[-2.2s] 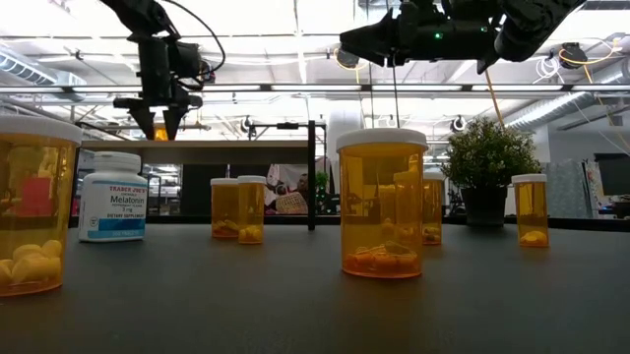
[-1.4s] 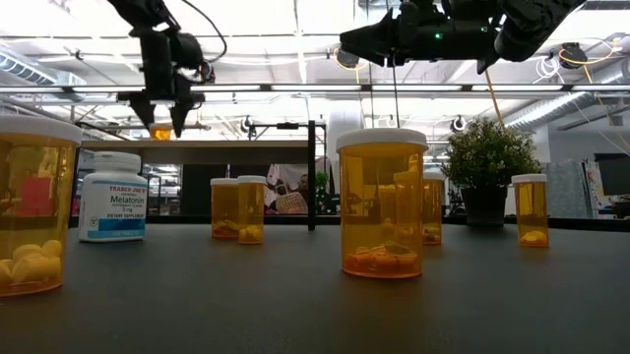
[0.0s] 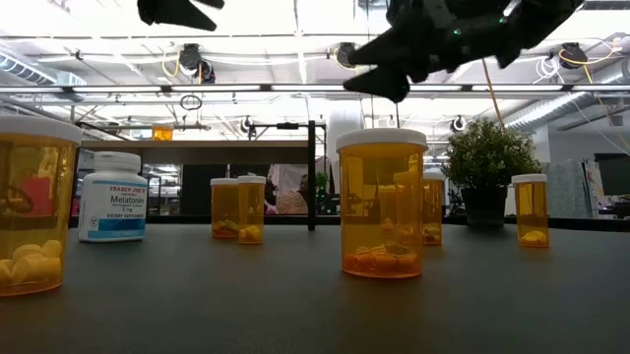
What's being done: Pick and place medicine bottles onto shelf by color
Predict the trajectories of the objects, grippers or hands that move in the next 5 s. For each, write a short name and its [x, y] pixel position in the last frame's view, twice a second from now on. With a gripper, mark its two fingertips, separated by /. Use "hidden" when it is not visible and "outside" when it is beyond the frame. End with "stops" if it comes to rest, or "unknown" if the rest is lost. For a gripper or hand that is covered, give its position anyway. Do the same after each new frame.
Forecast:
wide amber pill bottle: [225, 208] [225, 208] [225, 208] [225, 208] [225, 208] [225, 208] [225, 208] [224, 206] [216, 156] [203, 104] [191, 64]
left gripper: [216, 28]/[223, 5] [246, 38]/[254, 16] [237, 82]/[245, 64] [227, 139]/[240, 129] [227, 172]/[243, 170] [230, 189]/[231, 184] [234, 196]/[224, 187] [233, 194]/[224, 185] [219, 141]/[214, 133] [208, 88]/[195, 88] [195, 48]/[180, 54]
right gripper: [344, 86]/[348, 58] [361, 49]/[368, 17] [369, 38]/[377, 5] [371, 49]/[381, 22] [372, 55]/[380, 32] [371, 53]/[378, 26] [371, 47]/[379, 19] stops

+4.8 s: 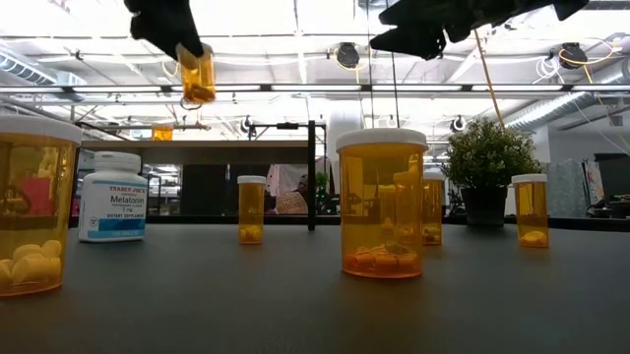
wide amber pill bottle: [196, 73] [180, 71] [161, 83] [144, 84] [138, 95] [134, 113] [135, 124] stops
left gripper: [201, 56]/[183, 62] [178, 57]/[177, 62] [150, 71]/[170, 75] [133, 75]/[154, 78] [127, 87]/[149, 89] [125, 104]/[146, 108] [125, 115]/[146, 119] [127, 115]/[148, 119] [129, 108]/[151, 112] [151, 80]/[170, 76] [173, 53]/[188, 41]
right gripper: [370, 44]/[379, 18] [370, 44]/[379, 18] [370, 44]/[379, 18] [370, 44]/[379, 18] [370, 45]/[380, 20] [370, 45]/[380, 20] [370, 45]/[380, 20] [370, 45]/[380, 20] [370, 44]/[380, 18] [370, 40]/[380, 12] [370, 35]/[379, 5]

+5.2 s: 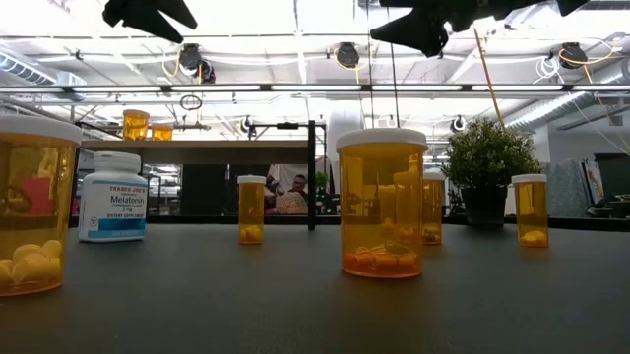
slim amber pill bottle: [251, 209] [251, 209] [251, 209] [251, 209] [251, 209] [251, 209] [250, 200] [255, 133] [261, 76] [261, 66] [264, 70]
left gripper: [182, 41]/[196, 27] [198, 48]/[208, 28] [192, 40]/[195, 14] [191, 38]/[192, 10] [191, 38]/[192, 10] [191, 38]/[192, 10] [191, 38]/[192, 10] [190, 37]/[190, 9] [198, 41]/[203, 21] [235, 41]/[245, 32] [261, 72]/[274, 67]
right gripper: [370, 33]/[379, 2] [306, 57]/[310, 23] [260, 137]/[254, 117] [238, 173]/[245, 166] [241, 178]/[247, 173] [242, 181]/[247, 176] [242, 174]/[244, 167] [250, 109]/[252, 103] [260, 55]/[267, 60] [261, 42]/[270, 56] [261, 47]/[270, 60]

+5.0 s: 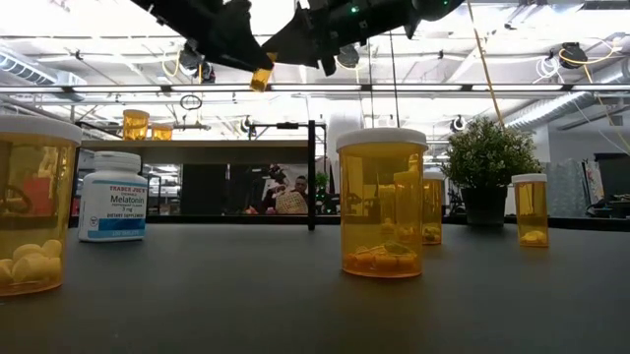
slim amber pill bottle: [264, 70] [267, 76] [267, 76] [267, 76] [267, 76] [267, 76] [262, 40] [272, 24] [281, 25] stops
left gripper: [261, 72]/[274, 67] [266, 77]/[281, 74] [264, 78]/[277, 75] [266, 74]/[278, 71] [267, 74]/[279, 71] [267, 73]/[279, 70] [260, 39]/[272, 30] [269, 23]/[282, 11] [278, 24]/[290, 12] [259, 21]/[271, 5] [253, 5]/[262, 0]
right gripper: [261, 47]/[270, 60] [266, 52]/[275, 65] [264, 52]/[273, 65] [265, 52]/[274, 65] [265, 52]/[274, 65] [266, 43]/[276, 58] [270, 51]/[281, 64] [269, 42]/[279, 57] stops

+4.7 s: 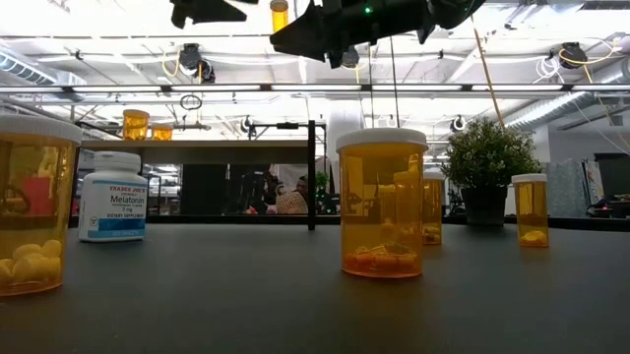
slim amber pill bottle: [281, 24] [281, 24] [282, 27] [282, 27] [282, 28] [282, 29] [282, 29] [281, 29] [281, 29] [258, 41] [230, 56]
left gripper: [246, 19]/[258, 1] [260, 4]/[270, 0] [275, 15]/[294, 1] [277, 19]/[290, 7] [277, 19]/[289, 10] [277, 20]/[288, 11] [277, 20]/[288, 11] [276, 20]/[288, 11] [276, 21]/[288, 13] [253, 32]/[265, 26] [225, 46]/[237, 42]
right gripper: [270, 38]/[275, 49] [270, 39]/[275, 50] [271, 42]/[276, 53] [271, 43]/[276, 53] [271, 44]/[276, 55] [272, 44]/[276, 55] [272, 44]/[276, 55] [271, 43]/[276, 55] [270, 41]/[276, 55] [277, 48]/[285, 60] [286, 57]/[296, 67]

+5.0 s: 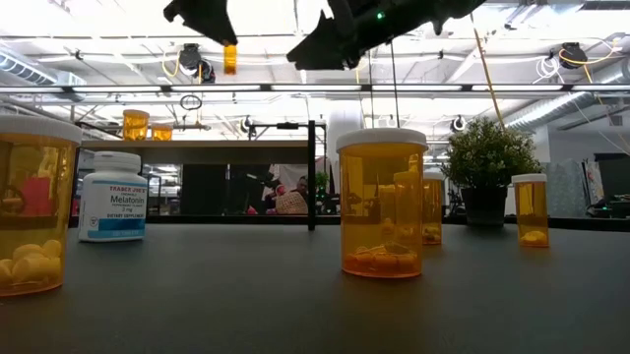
slim amber pill bottle: [230, 56] [207, 88] [198, 117] [196, 133] [195, 138] stops
left gripper: [225, 46]/[237, 42] [202, 77]/[215, 76] [193, 107]/[205, 106] [189, 124]/[202, 124] [189, 131]/[202, 131] [189, 133]/[202, 133] [191, 119]/[204, 119] [193, 97]/[209, 96] [197, 73]/[213, 70] [203, 35]/[213, 24] [214, 14]/[217, 6]
right gripper: [286, 57]/[296, 67] [289, 50]/[299, 61] [289, 49]/[299, 61] [290, 51]/[300, 62] [290, 52]/[300, 63] [290, 52]/[300, 63] [290, 52]/[300, 63] [290, 51]/[300, 63] [291, 50]/[301, 63] [305, 48]/[313, 63] [367, 109]/[376, 109]

